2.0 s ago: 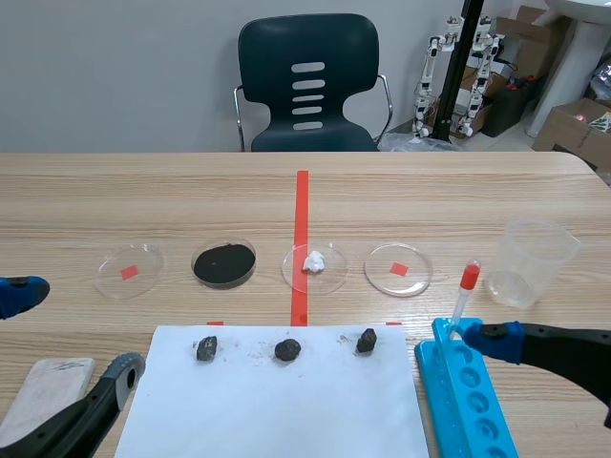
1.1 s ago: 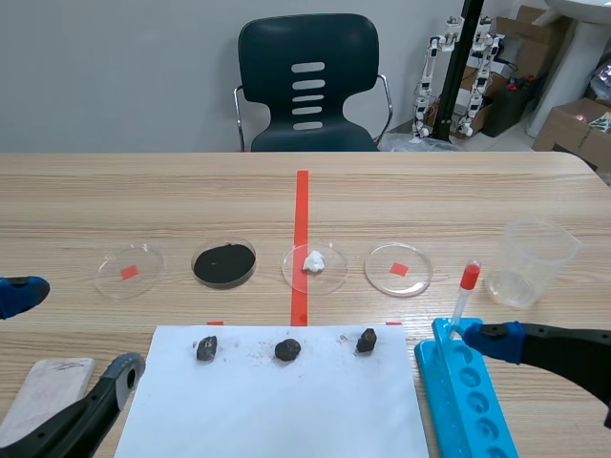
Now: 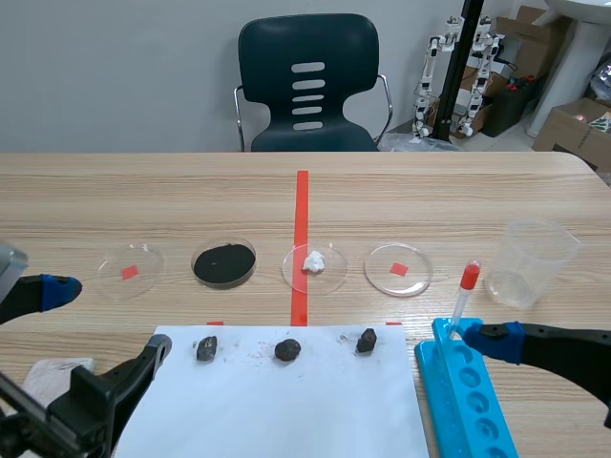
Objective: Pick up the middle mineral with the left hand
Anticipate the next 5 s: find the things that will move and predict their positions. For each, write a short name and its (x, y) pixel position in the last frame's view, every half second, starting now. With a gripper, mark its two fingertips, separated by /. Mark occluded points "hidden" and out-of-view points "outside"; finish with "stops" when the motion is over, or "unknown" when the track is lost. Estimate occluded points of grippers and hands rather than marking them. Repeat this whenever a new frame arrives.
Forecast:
robot's left gripper: (72, 291)/(151, 335) (180, 259)/(255, 293) (187, 300)/(263, 317) (234, 313)/(309, 336) (255, 312)/(327, 337) (269, 331)/(323, 350) (269, 340)/(311, 355) (276, 339)/(305, 349) (273, 338)/(302, 347) (280, 341)/(297, 346) (286, 338)/(296, 341)

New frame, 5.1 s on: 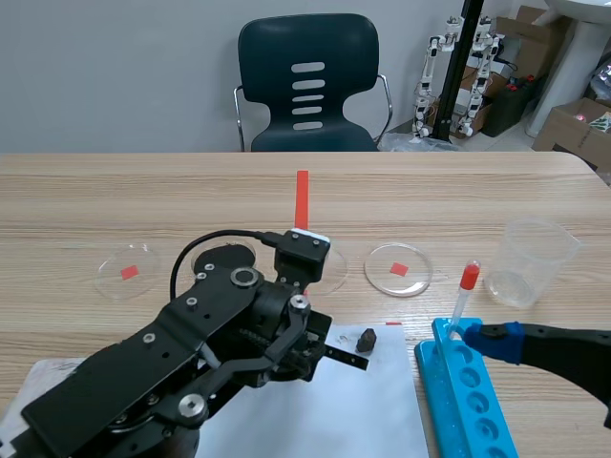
dark rounded mineral: hidden hidden (209, 221) (152, 259) (130, 297) (127, 316) (125, 327) stops
robot's left gripper: (285, 333)/(295, 336) (261, 286)/(272, 288) (197, 211)/(210, 215) (135, 240)/(148, 246) (120, 314)/(132, 324) stops

